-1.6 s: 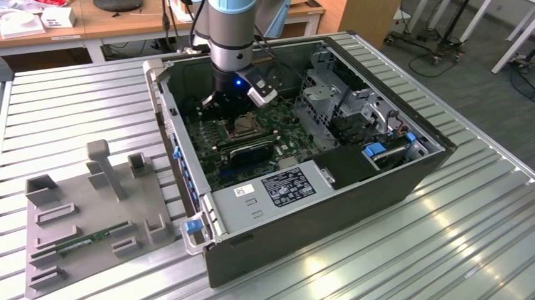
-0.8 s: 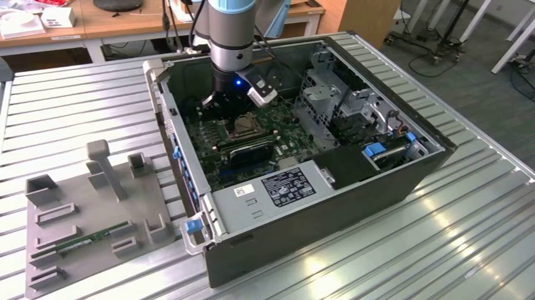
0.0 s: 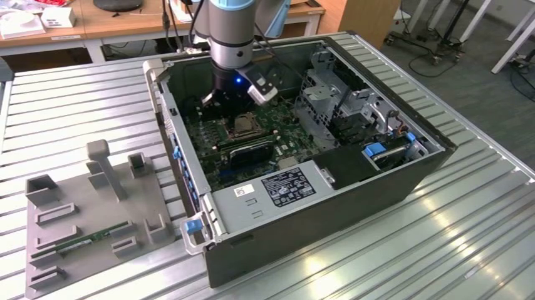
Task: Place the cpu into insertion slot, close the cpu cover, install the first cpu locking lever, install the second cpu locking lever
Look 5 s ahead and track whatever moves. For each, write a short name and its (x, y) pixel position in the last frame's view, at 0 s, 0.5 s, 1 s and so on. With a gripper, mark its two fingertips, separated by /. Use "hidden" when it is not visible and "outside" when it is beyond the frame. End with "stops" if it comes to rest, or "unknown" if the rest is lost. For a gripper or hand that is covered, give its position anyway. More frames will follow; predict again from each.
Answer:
gripper: (231, 127)/(231, 127) (231, 126)/(231, 126) (232, 126)/(232, 126) (233, 125)/(233, 125) (235, 124)/(235, 124) (239, 123)/(239, 123) stops

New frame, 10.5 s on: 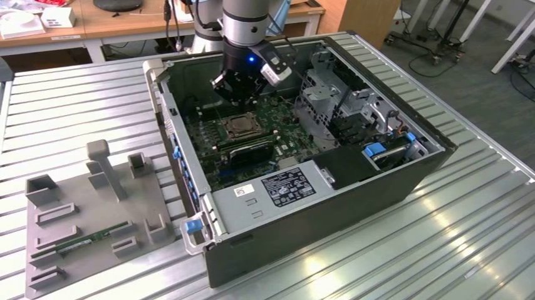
gripper: (240, 112)/(240, 112) (239, 112)/(239, 113) (239, 113)/(239, 113) (238, 113)/(237, 113) (235, 114)/(235, 114) (233, 115)/(232, 115) (230, 115)/(230, 115) (228, 116)/(228, 116) (227, 117)/(227, 117) (225, 117)/(225, 117) (223, 118)/(222, 118)

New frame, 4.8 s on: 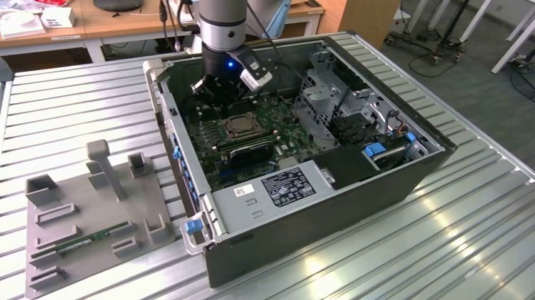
gripper: (224, 118)/(223, 118) (221, 119)/(220, 119) (217, 120)/(217, 120) (216, 120)/(216, 120) (214, 117)/(214, 117) (212, 114)/(212, 114) (212, 113)/(212, 113) (212, 112)/(212, 112) stops

